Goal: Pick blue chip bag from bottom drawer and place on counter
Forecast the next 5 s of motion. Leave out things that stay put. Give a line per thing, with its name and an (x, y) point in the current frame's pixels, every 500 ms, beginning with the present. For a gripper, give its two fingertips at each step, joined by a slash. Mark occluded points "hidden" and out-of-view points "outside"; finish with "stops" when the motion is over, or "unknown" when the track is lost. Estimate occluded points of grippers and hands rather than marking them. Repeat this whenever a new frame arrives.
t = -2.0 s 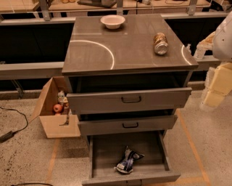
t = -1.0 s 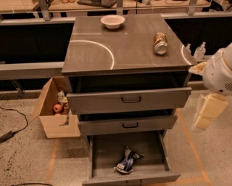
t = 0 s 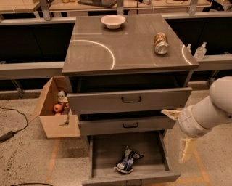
robot gripper with yellow fingers: (161, 112)/(182, 162) (161, 112)/(183, 163) (156, 115)/(180, 163) (145, 120)/(172, 161) (132, 126)/(161, 157) (126, 133)/(156, 158) (123, 137)/(152, 160) (123, 142)/(151, 163) (120, 145)/(148, 163) (118, 148)/(144, 163) (115, 151)/(140, 165)

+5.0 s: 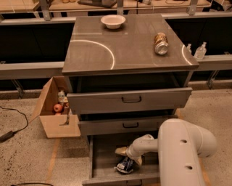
blue chip bag: (128, 160) (127, 160) (130, 159) (135, 157) (143, 155) (149, 152) (151, 145) (153, 141) (154, 138) (162, 129) (171, 117)
robot gripper with yellow fingers: (115, 151)/(140, 165) (118, 156)/(134, 165) (123, 157)/(134, 163) (130, 155)/(137, 161) (137, 153)/(144, 159) (145, 149)/(150, 155) (148, 140)/(154, 148) (150, 137)/(156, 145) (152, 133)/(158, 141) (160, 124)/(166, 133) (168, 111)/(175, 122)

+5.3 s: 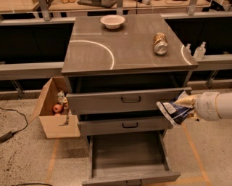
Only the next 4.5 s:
blue chip bag: (177, 109) (182, 90) (179, 73) (171, 58) (159, 50) (150, 44) (142, 42) (134, 43) (132, 44) (132, 44)
robot gripper with yellow fingers: (174, 103)/(181, 114) (178, 84)/(185, 96) (175, 68)/(183, 81) (167, 56)/(175, 68) (155, 49)/(164, 61) (146, 44)/(154, 54) (138, 41)/(147, 51) (132, 36)/(140, 51) (134, 22)/(149, 60) (149, 19)/(165, 61)

